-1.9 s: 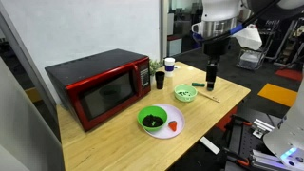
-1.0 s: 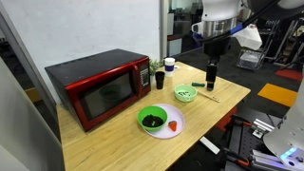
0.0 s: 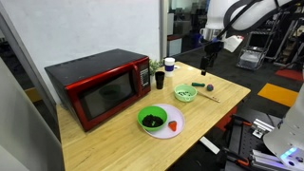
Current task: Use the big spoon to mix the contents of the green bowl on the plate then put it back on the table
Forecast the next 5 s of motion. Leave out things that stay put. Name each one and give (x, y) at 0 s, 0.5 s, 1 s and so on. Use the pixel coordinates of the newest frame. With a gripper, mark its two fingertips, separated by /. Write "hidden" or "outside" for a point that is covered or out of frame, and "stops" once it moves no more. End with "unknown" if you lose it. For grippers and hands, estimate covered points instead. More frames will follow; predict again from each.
pale green bowl: (185, 93) (185, 93) (185, 93) (185, 93) (185, 93) (185, 93) (185, 93) (184, 93) (181, 93) stops
gripper: (210, 67)/(203, 74) (214, 69)/(207, 74) (214, 71)/(207, 77) (213, 71)/(207, 77) (214, 77)/(208, 83) (210, 86)/(204, 91) (208, 88)/(202, 93) (204, 88)/(199, 93) (199, 88)/(195, 94) (196, 87)/(192, 93) (198, 85)/(194, 90)

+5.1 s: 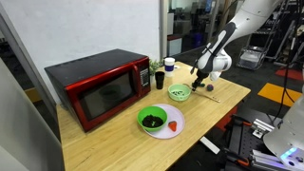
big wooden spoon: (201, 93) (201, 93) (201, 93) (201, 93) (201, 93) (201, 93) (201, 93) (201, 93) (202, 89) (200, 79) (197, 69)
gripper: (198, 85)/(194, 90) (199, 86)/(195, 91) (200, 88)/(196, 93) (201, 88)/(197, 94) (201, 89)/(197, 95) (202, 89)/(198, 95) (201, 91)/(198, 95) (199, 92)/(198, 93) (201, 89)/(200, 91) (202, 79)/(201, 81) (197, 68)/(197, 69)

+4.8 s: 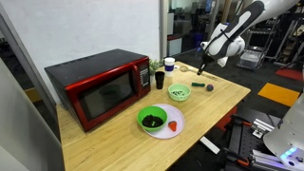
big wooden spoon: (198, 73) (196, 63) (195, 61) (193, 61) (188, 68) (183, 77) (179, 87) (176, 96) (173, 97) (171, 95) (161, 89)
gripper: (199, 72)/(198, 74) (195, 62)/(194, 64) (194, 59)/(194, 60) (192, 60)/(193, 62) (187, 66)/(189, 67) (184, 75)/(187, 76) (180, 83)/(184, 85) (176, 92)/(179, 94) (174, 93)/(178, 94) (172, 91)/(176, 93) (163, 87)/(167, 88)

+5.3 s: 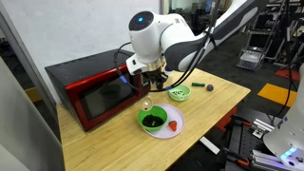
big wooden spoon: (154, 85) (145, 80) (143, 82) (146, 88) (155, 89) (158, 90) (159, 90) (160, 90) (160, 92) (161, 94) (160, 96)
gripper: (153, 83)/(157, 84) (141, 76)/(145, 77) (139, 76)/(143, 77) (144, 83)/(148, 84) (153, 85)/(157, 85) (155, 86)/(159, 86) (156, 89)/(161, 89) (156, 88)/(160, 88) (156, 90)/(161, 91) (156, 95)/(160, 95) (155, 97)/(159, 97)

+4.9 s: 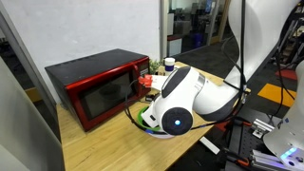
big wooden spoon: (160, 96) (157, 98) (155, 97) (154, 96) (153, 97) (151, 100) (150, 101) (151, 101) (152, 99) (151, 99) (149, 99)
gripper: (155, 97)/(159, 97) (153, 99)/(157, 99) (151, 98)/(155, 98) (150, 95)/(154, 95) (150, 96)/(153, 96) (147, 101)/(151, 101) (144, 104)/(149, 103) (147, 103)/(151, 102) (150, 99)/(154, 99) (150, 99)/(154, 99) (146, 99)/(150, 99)

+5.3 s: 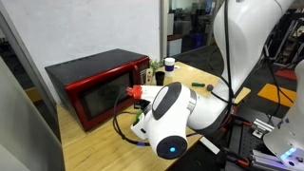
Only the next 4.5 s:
big wooden spoon: (148, 99) (149, 100) (151, 102) (151, 102) (151, 100) (149, 97) (143, 90) (136, 81) (135, 76) (140, 75)
gripper: (143, 100)/(148, 100) (143, 104)/(147, 103) (146, 106)/(150, 106) (147, 104)/(151, 104) (148, 101)/(152, 101) (147, 98)/(151, 98) (140, 92)/(144, 91) (133, 84)/(138, 84) (133, 80)/(138, 79) (137, 80)/(142, 79)

